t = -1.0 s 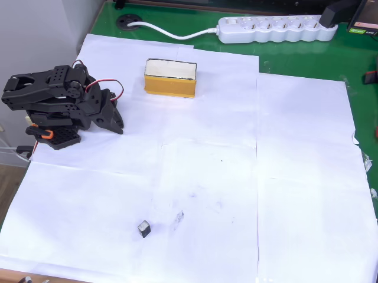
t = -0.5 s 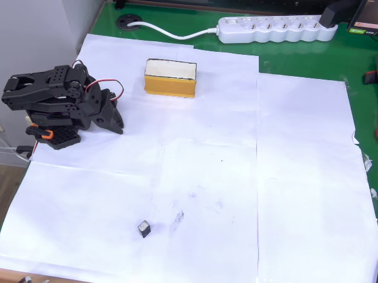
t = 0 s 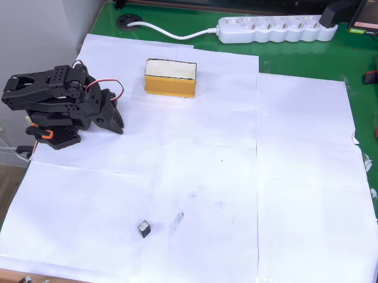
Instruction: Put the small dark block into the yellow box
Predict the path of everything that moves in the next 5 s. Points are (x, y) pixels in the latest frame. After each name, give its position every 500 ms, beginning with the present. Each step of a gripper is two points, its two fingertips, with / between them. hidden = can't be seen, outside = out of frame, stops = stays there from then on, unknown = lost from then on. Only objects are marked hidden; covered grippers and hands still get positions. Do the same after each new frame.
small dark block: (144, 229) (144, 229) (144, 229) (144, 229) (144, 229) (144, 229) (144, 229) (142, 231) (148, 201) (155, 156) (164, 82)
black gripper: (122, 133)/(123, 128) (129, 136)/(134, 127) (135, 138)/(145, 125) (136, 183)/(149, 169) (138, 214)/(150, 199) (137, 233)/(151, 215) (138, 238)/(152, 222) (138, 239)/(146, 230) (146, 210)/(153, 202) (156, 167)/(161, 160) (165, 87)/(168, 81)

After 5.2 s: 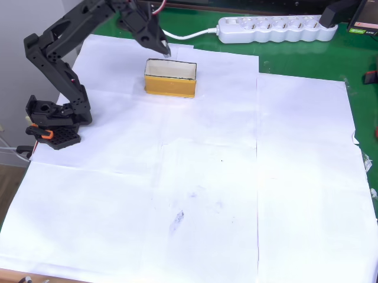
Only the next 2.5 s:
small dark block: (167, 52) (173, 64) (169, 63) hidden hidden hidden
black gripper: (168, 55)/(170, 50) (175, 66)/(173, 60) (172, 67)/(170, 57) (173, 64)/(166, 48) (151, 84)/(149, 71) (125, 123)/(126, 116)

